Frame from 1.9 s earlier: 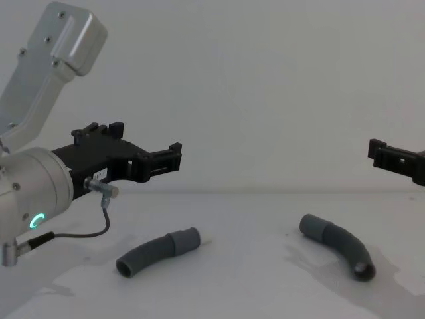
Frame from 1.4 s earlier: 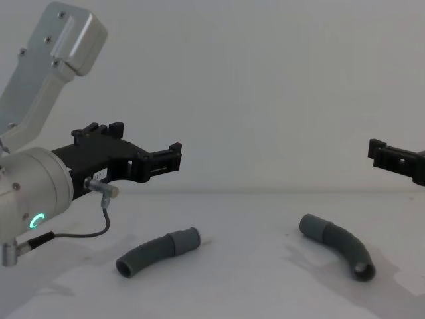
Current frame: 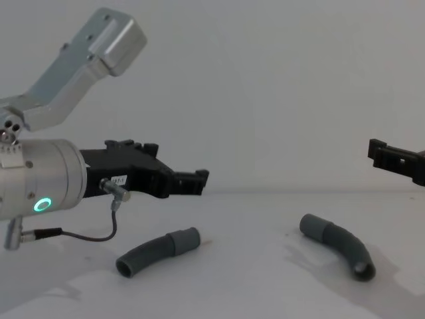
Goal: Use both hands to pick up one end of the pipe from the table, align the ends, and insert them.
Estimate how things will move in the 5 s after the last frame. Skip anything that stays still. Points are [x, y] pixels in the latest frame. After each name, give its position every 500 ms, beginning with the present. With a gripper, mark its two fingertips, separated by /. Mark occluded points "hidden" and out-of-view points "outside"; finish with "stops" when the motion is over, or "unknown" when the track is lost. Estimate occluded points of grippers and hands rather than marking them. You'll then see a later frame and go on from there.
robot's left gripper: [157, 148]/[204, 175] [168, 179]/[207, 210] [164, 191]/[200, 222] [151, 200]/[187, 230] [150, 207]/[186, 236] [150, 216]/[185, 245] [152, 221]/[188, 248] [157, 229]/[193, 255] [162, 233]/[195, 255] [169, 238]/[188, 250] [171, 239]/[184, 248]

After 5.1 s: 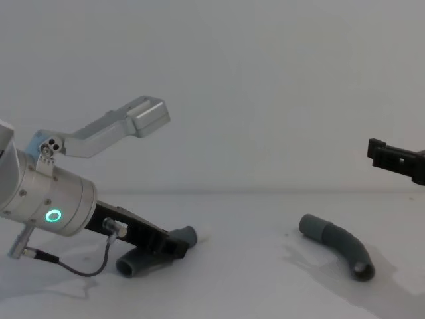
robot's right gripper: [372, 147]/outside [343, 139]/[398, 123] [311, 160]/[357, 140] [308, 179]/[352, 162] [310, 206]/[353, 189] [317, 229]/[360, 211] [317, 241]/[360, 224] [317, 250]/[360, 234] [317, 254]/[361, 238] [324, 252]/[354, 241] [334, 249]/[346, 245]

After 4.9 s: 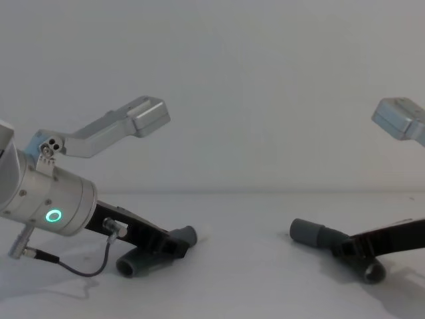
gray hose with white connector: [161, 249] [161, 249] [174, 246] [182, 216] [181, 198] [171, 195] [177, 186] [175, 177] [168, 173] [165, 175] [169, 176]
gray hose with socket cuff: [340, 247] [340, 247] [334, 229] [329, 183] [329, 152] [333, 151] [325, 159] [324, 181] [325, 195] [324, 189] [323, 190]
robot's left gripper: [171, 240]/[184, 249] [171, 240]/[184, 249] [185, 236]/[198, 246] [205, 200]/[217, 211] [194, 188]/[205, 201] [189, 186]/[197, 200] [200, 177]/[205, 194] [200, 167]/[202, 185] [192, 162]/[194, 181] [191, 165]/[192, 184] [195, 166]/[195, 186]
robot's right gripper: [334, 249]/[347, 244] [334, 249]/[346, 245] [329, 233]/[341, 229] [319, 182]/[331, 177] [323, 152]/[332, 146] [327, 156]/[333, 147] [320, 165]/[324, 155] [318, 187]/[322, 176] [320, 201]/[324, 190] [319, 196]/[323, 185] [317, 195]/[321, 185]

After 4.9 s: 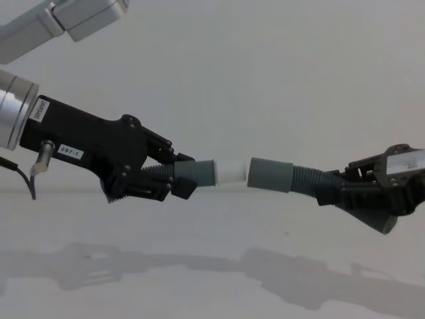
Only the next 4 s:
gray hose with socket cuff: [323, 188] [323, 197] [322, 195] [323, 189] [323, 186] [321, 186] [317, 185] [312, 180] [307, 175]
robot's right gripper: [317, 194]/[322, 184] [317, 203]/[321, 192] [316, 201]/[321, 191] [317, 195]/[321, 186] [317, 192]/[322, 184] [316, 192]/[320, 184] [311, 190]/[316, 182] [306, 182]/[311, 174] [301, 179]/[305, 171]

